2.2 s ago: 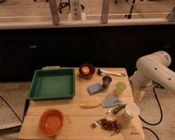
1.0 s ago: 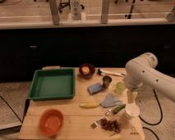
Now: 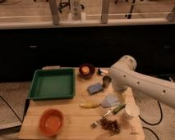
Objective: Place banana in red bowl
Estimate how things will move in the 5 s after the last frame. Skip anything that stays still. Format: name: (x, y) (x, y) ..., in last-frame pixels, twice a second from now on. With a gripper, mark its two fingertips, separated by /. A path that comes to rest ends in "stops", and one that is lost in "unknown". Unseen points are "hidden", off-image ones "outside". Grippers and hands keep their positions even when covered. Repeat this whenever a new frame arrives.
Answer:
robot's right gripper: (122, 102)/(113, 84) (116, 102)/(106, 84) (111, 101)/(101, 85) (108, 101)/(97, 85) (105, 101)/(92, 87) (101, 103)/(89, 90) (101, 106)/(89, 93) (100, 107)/(88, 94) (100, 106)/(87, 95) (98, 105)/(89, 97) (94, 102)/(91, 100)

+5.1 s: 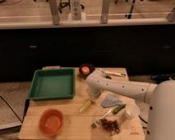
yellow banana: (86, 106) (85, 104) (83, 104) (80, 105) (77, 107) (72, 109) (67, 112) (63, 114) (60, 116) (57, 117) (56, 117)
robot's right gripper: (94, 102)/(92, 100) (92, 98)/(91, 97) (90, 97)/(89, 96) (87, 98)/(85, 97) (83, 100)/(81, 99) (78, 101)/(76, 100) (72, 102)/(71, 102) (67, 103)/(66, 103) (63, 105)/(62, 105) (60, 107)/(59, 107) (58, 107)/(56, 107)

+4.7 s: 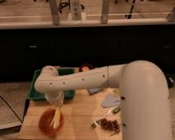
yellow banana: (57, 117) (55, 117) (53, 117) (52, 117) (52, 116) (52, 116) (52, 115) (53, 115) (51, 119) stops
robot's right gripper: (59, 107)/(58, 107) (57, 107)/(55, 107) (55, 107)/(53, 107) (53, 107)/(52, 107) (52, 107)/(51, 107) (53, 106)/(50, 107) (56, 105)/(47, 108) (59, 104)/(44, 109) (57, 105)/(46, 109) (58, 104)/(47, 108) (56, 105)/(49, 108)

